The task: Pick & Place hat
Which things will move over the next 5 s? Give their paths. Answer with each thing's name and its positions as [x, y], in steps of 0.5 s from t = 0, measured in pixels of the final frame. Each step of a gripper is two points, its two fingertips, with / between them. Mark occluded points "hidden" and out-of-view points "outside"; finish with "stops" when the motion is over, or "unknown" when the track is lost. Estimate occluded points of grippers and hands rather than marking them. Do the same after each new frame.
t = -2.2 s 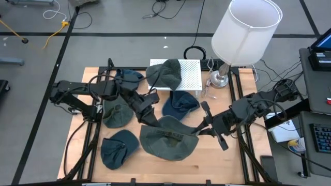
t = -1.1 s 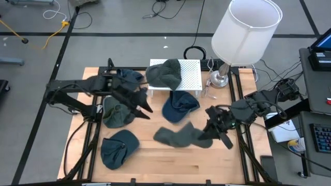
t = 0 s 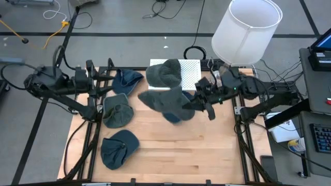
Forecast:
dark green cap: [168, 103] [159, 98] [159, 99] [160, 100] [153, 99] [147, 89] [146, 74] [146, 62] [150, 68] [153, 73] [154, 75]
robot's left gripper: [118, 78]/[119, 87] [131, 76]/[132, 85] [145, 87]/[145, 96] [145, 92]/[145, 96] [143, 90]/[143, 91] [135, 74]/[135, 76] [140, 64]/[139, 65] [145, 50]/[144, 51] [150, 55]/[149, 56] [150, 61]/[149, 62] [147, 63]/[146, 64]
robot's right gripper: [182, 107]/[182, 107] [173, 101]/[173, 101] [175, 102]/[175, 102] [175, 102]/[175, 102] [181, 102]/[180, 100] [198, 98]/[197, 94] [199, 93]/[199, 90] [199, 93]/[199, 90] [191, 85]/[192, 82] [174, 91]/[177, 82] [164, 87]/[166, 76]

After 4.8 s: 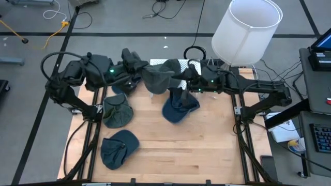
dark green cap: [154, 75] [154, 75] [165, 68] [175, 61] [186, 55] [184, 57] [181, 59] [173, 50] [162, 42] [158, 47] [158, 58]
robot's left gripper: [148, 63]/[148, 63] [146, 62]/[146, 63] [146, 62]/[145, 64] [128, 49]/[132, 62] [138, 57]/[138, 68] [158, 67]/[155, 79] [154, 70]/[153, 71] [150, 61]/[150, 61] [138, 46]/[138, 46] [141, 42]/[141, 42] [144, 52]/[144, 52]
robot's right gripper: [168, 88]/[171, 77] [159, 89]/[161, 81] [160, 86]/[160, 86] [180, 74]/[180, 74] [189, 74]/[189, 74] [182, 78]/[182, 78] [181, 80]/[181, 78] [187, 93]/[185, 87] [205, 108]/[202, 103] stops

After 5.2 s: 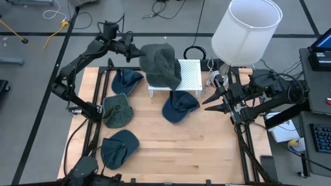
dark green cap: [158, 62] [159, 63] [160, 67] [161, 68] [162, 70] stops
robot's left gripper: [145, 55]/[145, 55] [146, 59]/[146, 59] [145, 63]/[145, 63] [148, 65]/[148, 65] [149, 66]/[149, 63] [143, 69]/[144, 64] [136, 68]/[138, 65] [132, 66]/[134, 67] [121, 81]/[126, 79] [119, 94]/[126, 91] [121, 102]/[129, 100]
robot's right gripper: [204, 109]/[202, 105] [204, 109]/[202, 105] [202, 107]/[201, 102] [202, 107]/[201, 102] [202, 107]/[201, 102] [202, 107]/[201, 103] [202, 107]/[201, 103] [199, 109]/[197, 105] [193, 112]/[192, 107] [192, 107]/[191, 102] [192, 103]/[191, 98]

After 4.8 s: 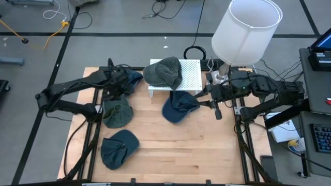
grey-green cap: [117, 111] [117, 111] [117, 111] [115, 113] [118, 110] [122, 101] [128, 88] [130, 83] [124, 91] [128, 99] [149, 107]
robot's left gripper: [120, 99]/[128, 97] [121, 102]/[128, 100] [120, 101]/[128, 100] [121, 106]/[126, 106] [124, 106]/[124, 106] [123, 96]/[123, 96] [126, 85]/[126, 85] [125, 78]/[125, 78] [110, 83]/[109, 83] [111, 103]/[110, 103] [132, 106]/[132, 106]
robot's right gripper: [192, 104]/[191, 99] [192, 102]/[191, 98] [192, 103]/[191, 98] [192, 102]/[191, 98] [192, 102]/[191, 97] [192, 101]/[191, 97] [185, 103]/[185, 100] [174, 116]/[174, 109] [166, 114]/[164, 106] [164, 101]/[163, 93] [168, 104]/[164, 96]

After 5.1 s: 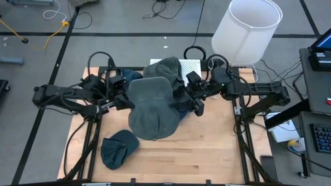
grey-green cap: [154, 108] [154, 108] [158, 113] [171, 122] [178, 128] [177, 129] [179, 131] [178, 130] [171, 125] [165, 100] [166, 69]
robot's left gripper: [135, 106]/[135, 106] [135, 104]/[134, 105] [137, 107]/[132, 109] [137, 103]/[131, 105] [142, 91]/[137, 92] [150, 98]/[146, 101] [152, 106]/[148, 110] [157, 114]/[153, 118] [150, 112]/[150, 112] [141, 88]/[141, 88] [134, 63]/[134, 63]
robot's right gripper: [169, 105]/[164, 98] [170, 108]/[167, 105] [173, 112]/[172, 112] [189, 119]/[188, 119] [191, 123]/[191, 123] [188, 123]/[188, 123] [190, 124]/[190, 124] [190, 124]/[190, 124] [190, 120]/[188, 120] [201, 101]/[200, 99] [192, 85]/[191, 82]

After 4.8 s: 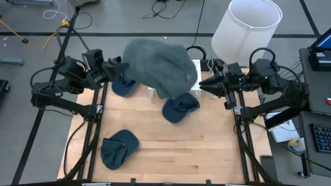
grey-green cap: [161, 67] [174, 72] [181, 74] [180, 70] [164, 61] [150, 56] [144, 64] [143, 67] [151, 66] [158, 69] [160, 70]
robot's left gripper: [129, 63]/[129, 64] [150, 69]/[150, 69] [157, 70]/[157, 70] [152, 65]/[152, 65] [140, 54]/[139, 54] [127, 60]/[127, 60] [124, 68]/[124, 68] [123, 68]/[123, 68] [131, 63]/[131, 63] [143, 67]/[143, 67] [147, 71]/[147, 71]
robot's right gripper: [199, 87]/[198, 85] [182, 87]/[182, 84] [196, 83]/[195, 79] [196, 83]/[196, 79] [207, 89]/[206, 84] [205, 93]/[204, 89] [202, 101]/[201, 97] [199, 103]/[198, 98] stops

